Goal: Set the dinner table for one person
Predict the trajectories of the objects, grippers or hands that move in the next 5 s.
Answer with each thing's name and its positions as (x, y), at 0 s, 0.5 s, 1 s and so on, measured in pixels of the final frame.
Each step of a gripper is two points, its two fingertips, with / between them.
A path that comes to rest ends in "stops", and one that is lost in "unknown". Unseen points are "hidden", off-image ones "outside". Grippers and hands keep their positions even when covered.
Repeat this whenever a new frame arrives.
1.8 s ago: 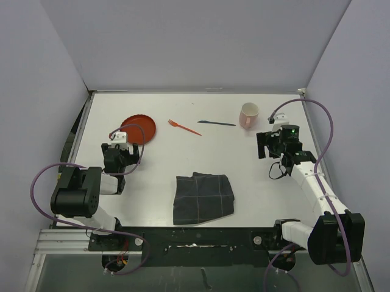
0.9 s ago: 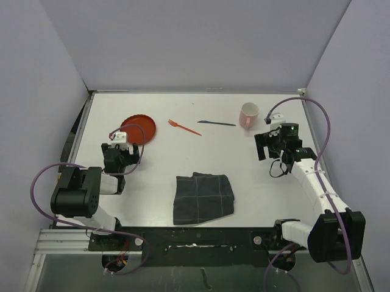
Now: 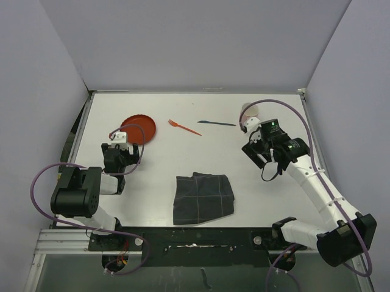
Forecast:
dark checked cloth placemat: (202, 198) (202, 198) (202, 198) (202, 198) (202, 198) (204, 198) (208, 200) (202, 189) (197, 176) (196, 179) (196, 184)
robot's left gripper: (117, 150)/(136, 150) (119, 146)/(138, 147) (128, 121)/(143, 117) (148, 141)/(160, 135) (171, 192)/(187, 187) (172, 188)/(190, 185) (192, 177)/(196, 176) (194, 161)/(194, 161) (195, 136)/(197, 137) (206, 186)/(222, 190) (158, 130)/(182, 133)
robot's right gripper: (258, 159)/(275, 144) (259, 164)/(276, 148) (257, 154)/(274, 138) (259, 162)/(274, 143) (249, 161)/(264, 144) (248, 164)/(263, 147) (249, 168)/(264, 151) (249, 168)/(263, 151) (248, 167)/(263, 150) (245, 168)/(259, 151) (226, 151)/(236, 131)

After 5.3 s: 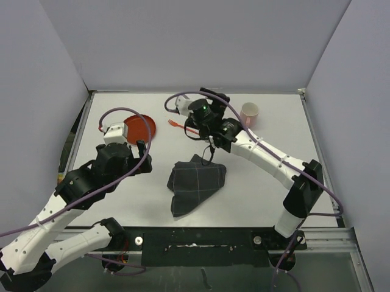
robot's left gripper: (127, 159)/(151, 157) (124, 163)/(148, 160) (115, 177)/(136, 167) (124, 174)/(137, 163) (122, 151)/(140, 145) (138, 146)/(156, 140) (147, 155)/(168, 150) (130, 154)/(152, 148) (122, 155)/(138, 145) (109, 159)/(123, 145) (115, 165)/(128, 151)
robot's right gripper: (210, 117)/(220, 97) (189, 134)/(199, 113) (175, 164)/(179, 144) (172, 159)/(177, 139) (175, 147)/(182, 125) (186, 138)/(194, 116) (185, 119)/(192, 97) (219, 116)/(230, 97) (196, 168)/(198, 146) (193, 204)/(184, 182) (182, 210)/(166, 194)

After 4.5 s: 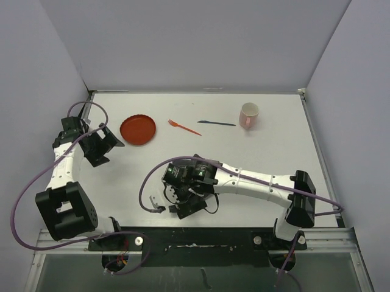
dark checked cloth placemat: (195, 182) (195, 182) (195, 182) (195, 182) (195, 182) (195, 182) (183, 182) (171, 180) (187, 179) (217, 179) (226, 179)
robot's left gripper: (110, 159)/(123, 145) (115, 166)/(128, 152) (118, 170)/(131, 156) (119, 171)/(132, 158) (121, 170)/(132, 156) (121, 170)/(133, 156) (123, 165)/(135, 152) (129, 164)/(142, 152) (133, 164)/(147, 152) (145, 164)/(160, 156) (180, 176)/(197, 174)
robot's right gripper: (193, 205)/(184, 183) (181, 210)/(164, 194) (180, 218)/(163, 204) (172, 210)/(155, 197) (177, 207)/(163, 194) (174, 200)/(174, 200) (162, 179)/(162, 179) (146, 160)/(146, 160) (208, 158)/(208, 158) (229, 159)/(229, 159) (245, 161)/(246, 160)

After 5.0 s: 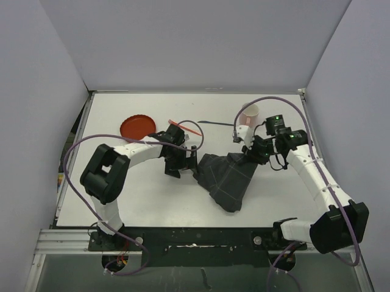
dark checked cloth placemat: (226, 179) (237, 177) (247, 178) (243, 179) (212, 155) (203, 152) (224, 158) (201, 161) (167, 164) stops
orange plastic fork: (185, 127) (185, 127) (185, 127) (185, 127) hidden hidden (185, 127) (179, 125) (171, 121) stops
robot's left gripper: (181, 176)/(199, 174) (204, 168)/(221, 168) (221, 173)/(229, 173) (219, 177)/(219, 177) (206, 130)/(206, 130) (189, 164)/(189, 164) (230, 131)/(230, 131) (178, 139)/(178, 139) (147, 167)/(165, 160) (150, 144)/(169, 139) (147, 146)/(166, 142)
robot's right gripper: (247, 160)/(248, 159) (260, 178)/(264, 168) (261, 173)/(265, 164) (262, 170)/(265, 164) (262, 168)/(265, 163) (260, 168)/(263, 163) (261, 169)/(264, 165) (261, 169)/(264, 164) (260, 170)/(263, 165) (232, 154)/(234, 151) (212, 149)/(216, 144)

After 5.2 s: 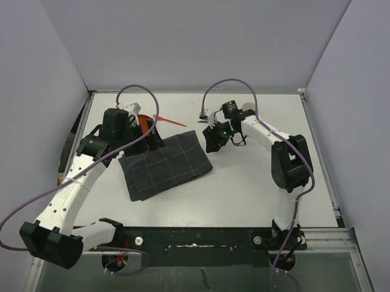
dark checked cloth placemat: (165, 165) (165, 165) (169, 167) (182, 172) (191, 176) (191, 176) (192, 174) stops
robot's left gripper: (146, 149)/(165, 145) (145, 158)/(163, 153) (145, 161)/(164, 156) (146, 162)/(164, 156) (150, 162)/(168, 156) (162, 165)/(179, 159) (172, 166)/(188, 160) (162, 163)/(178, 154) (151, 132)/(169, 127) (142, 122)/(162, 119) (154, 143)/(167, 140)
robot's right gripper: (206, 153)/(210, 148) (203, 156)/(207, 150) (201, 163)/(202, 162) (222, 181)/(222, 180) (234, 187)/(236, 180) (222, 159)/(222, 159) (221, 167)/(221, 167) (230, 170)/(230, 170) (236, 161)/(236, 161) (245, 161)/(245, 159) (226, 145)/(227, 144)

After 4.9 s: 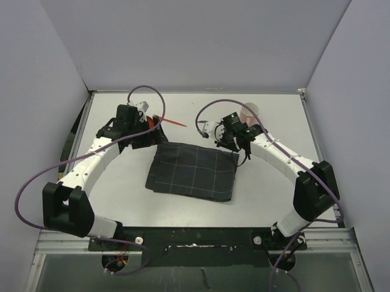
robot's left gripper: (151, 144)/(167, 140) (163, 149)/(163, 149) (152, 145)/(168, 142) (155, 146)/(168, 143) (160, 142)/(170, 139) (155, 150)/(166, 146) (158, 150)/(167, 147) (164, 143)/(164, 143) (156, 138)/(159, 137) (148, 134)/(165, 130) (177, 133)/(196, 135)
robot's right gripper: (231, 146)/(231, 145) (218, 171)/(218, 171) (218, 187)/(218, 187) (217, 187)/(217, 187) (217, 187)/(217, 187) (217, 187)/(217, 187) (217, 187)/(217, 187) (217, 187)/(217, 187) (216, 187)/(216, 187) (216, 186)/(216, 186) (215, 147)/(222, 132)

